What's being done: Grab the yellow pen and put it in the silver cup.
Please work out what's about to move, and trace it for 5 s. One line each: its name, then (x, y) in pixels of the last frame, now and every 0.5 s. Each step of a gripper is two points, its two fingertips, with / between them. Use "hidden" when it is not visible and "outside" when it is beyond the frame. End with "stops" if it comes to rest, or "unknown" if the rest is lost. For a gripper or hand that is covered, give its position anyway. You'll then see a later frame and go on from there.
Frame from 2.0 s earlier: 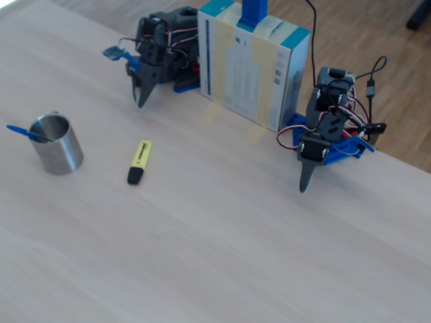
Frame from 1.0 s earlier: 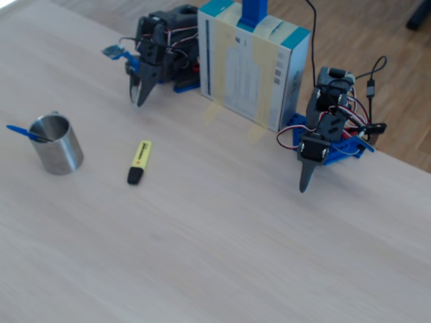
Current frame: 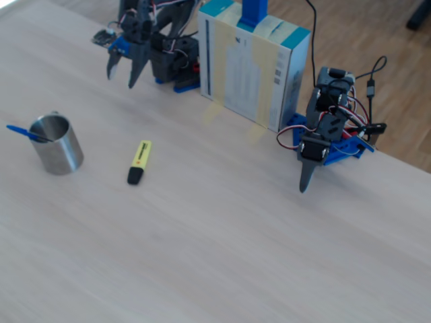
gripper: (123, 93)/(119, 87) (121, 97)/(112, 90) (129, 109)/(118, 103) (135, 122)/(122, 117) (143, 134)/(130, 129) (146, 147)/(134, 141) (148, 157)/(137, 149) (149, 164)/(138, 156) (150, 171)/(139, 163) (149, 173)/(138, 165) (149, 173)/(142, 167)

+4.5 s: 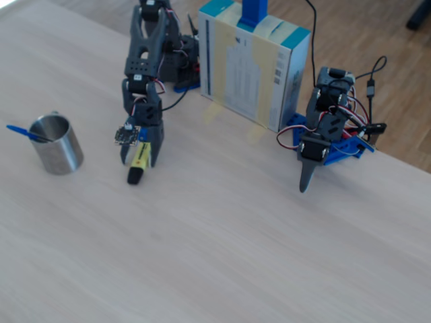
yellow highlighter pen: (139, 162) (139, 162) (139, 162) (139, 162) (140, 160) (141, 159) (142, 158) (142, 154) (141, 145) (140, 136) (137, 126)
gripper: (149, 173)/(138, 165) (149, 173)/(142, 167) (149, 173)/(142, 167) (148, 173)/(143, 169) (148, 173)/(143, 168) (151, 168)/(146, 164) (151, 168)/(146, 164) (149, 165)/(144, 161) (149, 156)/(144, 153) (149, 146)/(144, 144) (144, 135)/(139, 135)

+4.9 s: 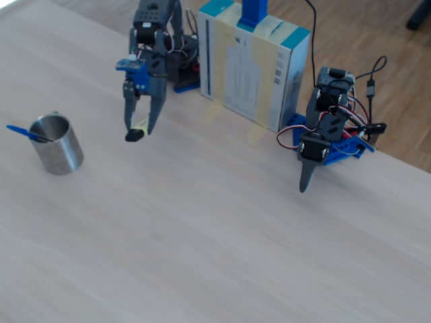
yellow highlighter pen: (138, 130) (133, 111) (127, 94) (112, 85) (95, 79) (79, 68) (66, 62) (58, 62) (47, 71) (36, 75) (30, 80)
gripper: (146, 139)/(140, 139) (139, 116)/(133, 119) (132, 94)/(127, 99) (116, 84)/(111, 90) (92, 74)/(88, 80) (79, 64)/(74, 70) (61, 55)/(57, 61) (52, 55)/(48, 60) (42, 70)/(40, 75) (31, 74)/(29, 79) (20, 74)/(18, 79)

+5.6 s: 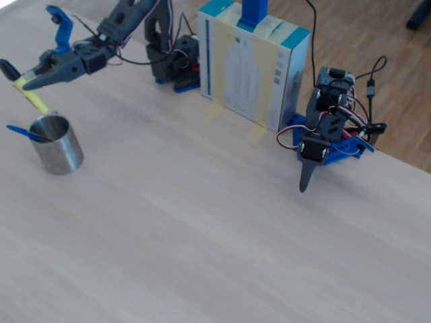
yellow highlighter pen: (24, 86) (27, 97) (30, 108) (33, 117) (36, 122) (40, 126) (42, 129) (44, 132) (48, 137) stops
gripper: (14, 84)/(13, 88) (16, 96)/(15, 100) (21, 110)/(20, 114) (24, 120)/(24, 123) (29, 128)/(29, 129) (36, 135)/(36, 135) (37, 135)/(37, 135) (37, 135)/(37, 135) (36, 135)/(37, 136) (34, 134)/(35, 136) (33, 132)/(34, 134)

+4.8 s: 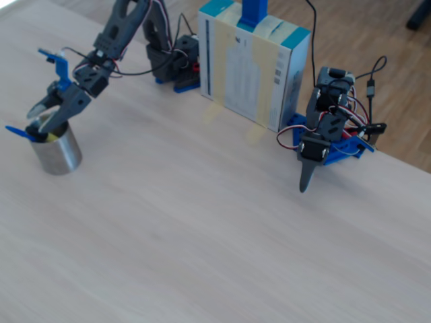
gripper: (33, 132)/(34, 134) (33, 132)/(34, 134) (37, 133)/(35, 135) (36, 131)/(34, 133) (39, 117)/(34, 122) (54, 105)/(47, 112) (65, 92)/(56, 101) (76, 86)/(66, 95) (83, 85)/(72, 94) (89, 94)/(80, 100) (93, 94)/(84, 100)

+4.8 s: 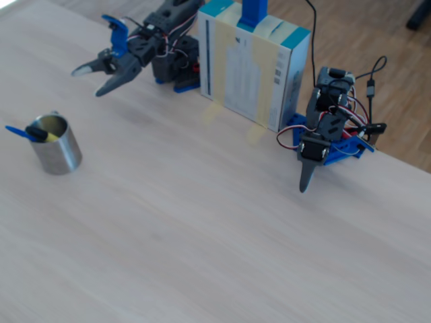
gripper: (90, 92)/(81, 99) (98, 101)/(92, 104) (110, 108)/(106, 107) (122, 112)/(119, 107) (130, 112)/(127, 105) (137, 111)/(135, 102) (137, 111)/(135, 102) (137, 112)/(136, 109) stops

